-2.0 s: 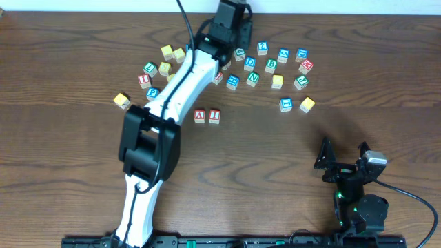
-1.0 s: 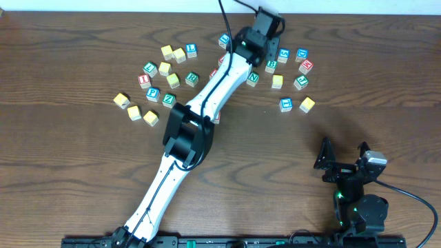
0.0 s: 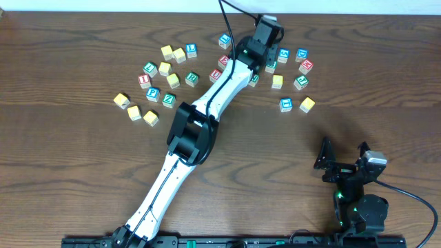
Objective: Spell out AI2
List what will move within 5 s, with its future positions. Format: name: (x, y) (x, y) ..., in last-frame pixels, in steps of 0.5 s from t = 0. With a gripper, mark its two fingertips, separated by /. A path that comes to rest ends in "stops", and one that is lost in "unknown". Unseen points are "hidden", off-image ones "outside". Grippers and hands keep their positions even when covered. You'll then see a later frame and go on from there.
robot's left gripper: (256, 42)/(271, 45) (258, 44)/(268, 46) (259, 44)/(267, 46) (259, 20)/(268, 22) (237, 37)/(247, 39) (227, 68)/(236, 70) (230, 102)/(239, 103) (229, 108)/(237, 109) (223, 112)/(236, 113) (224, 110)/(237, 112) (203, 79)/(219, 80)

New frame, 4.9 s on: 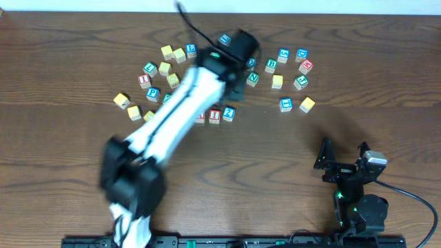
robot's left gripper: (217, 89)/(231, 91) (132, 69)/(149, 67) (115, 72)/(131, 68) (115, 68)/(132, 64) (114, 67)/(131, 64) (114, 67)/(131, 64) (113, 67)/(130, 64) (113, 67)/(130, 64) (113, 67)/(130, 64) (113, 67)/(130, 64) (126, 78)/(134, 76)
robot's right gripper: (327, 138)/(361, 143) (327, 138)/(361, 143) (326, 137)/(360, 142) (311, 130)/(345, 128) (293, 92)/(321, 91) (241, 79)/(266, 77) (219, 92)/(242, 86) (235, 96)/(235, 96) (226, 103)/(226, 103) (222, 105)/(222, 105) (246, 97)/(246, 97)

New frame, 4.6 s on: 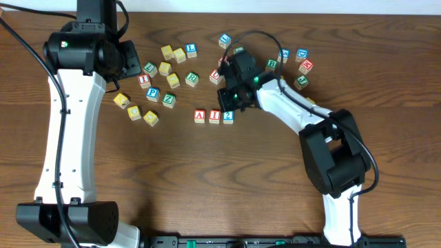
red letter A block: (200, 116) (200, 116) (200, 116) (200, 116) (200, 116) (200, 116) (202, 116) (205, 117) (208, 118) stops
robot's left gripper: (113, 67)/(130, 64) (135, 85)/(138, 85) (163, 105)/(164, 105) (178, 111)/(179, 111) (182, 111)/(183, 111) (189, 112)/(190, 112) (196, 117)/(197, 117) (198, 117)/(199, 117) (202, 119)/(203, 119) stops
robot's right gripper: (223, 102)/(223, 102) (245, 100)/(245, 100) (243, 112)/(243, 112) (237, 116)/(237, 116) (236, 116)/(236, 116) (236, 116)/(236, 116) (236, 116)/(236, 116) (235, 115)/(235, 115) (235, 114)/(235, 114) (237, 117)/(237, 117) (239, 118)/(239, 118)

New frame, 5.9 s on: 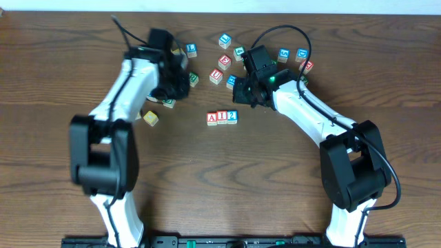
robot's left gripper: (182, 93)/(183, 93) (152, 62)/(154, 62) (148, 64)/(149, 64) stops
robot's right gripper: (240, 93)/(240, 93) (222, 96)/(222, 96) (222, 104)/(222, 104) (222, 107)/(222, 107) (226, 100)/(226, 100) (231, 106)/(231, 106) (231, 107)/(231, 107) (241, 101)/(241, 101) (246, 112)/(246, 112) (241, 112)/(241, 112) (238, 111)/(238, 111)

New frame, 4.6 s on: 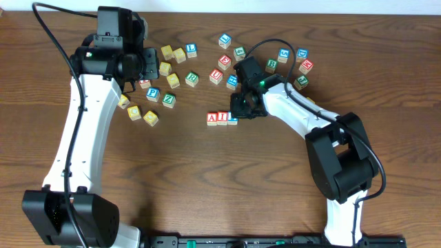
robot's left gripper: (147, 64)/(149, 64) (147, 64)/(149, 64) (131, 54)/(136, 53) (94, 61)/(132, 56) stops
robot's right gripper: (240, 112)/(240, 112) (238, 111)/(238, 111) (268, 83)/(270, 83) (309, 88)/(333, 91) (329, 101)/(374, 106) (328, 124)/(373, 129) (345, 106)/(392, 113) (347, 123)/(390, 129) (332, 133)/(369, 139) (327, 138)/(362, 143) (327, 138)/(362, 143)

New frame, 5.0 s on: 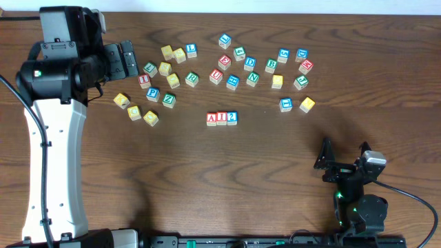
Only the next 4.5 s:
robot's left gripper: (93, 62)/(133, 56) (87, 62)/(129, 56) (81, 99)/(125, 96) (98, 136)/(138, 133) (101, 139)/(140, 136) (105, 142)/(143, 140) stops

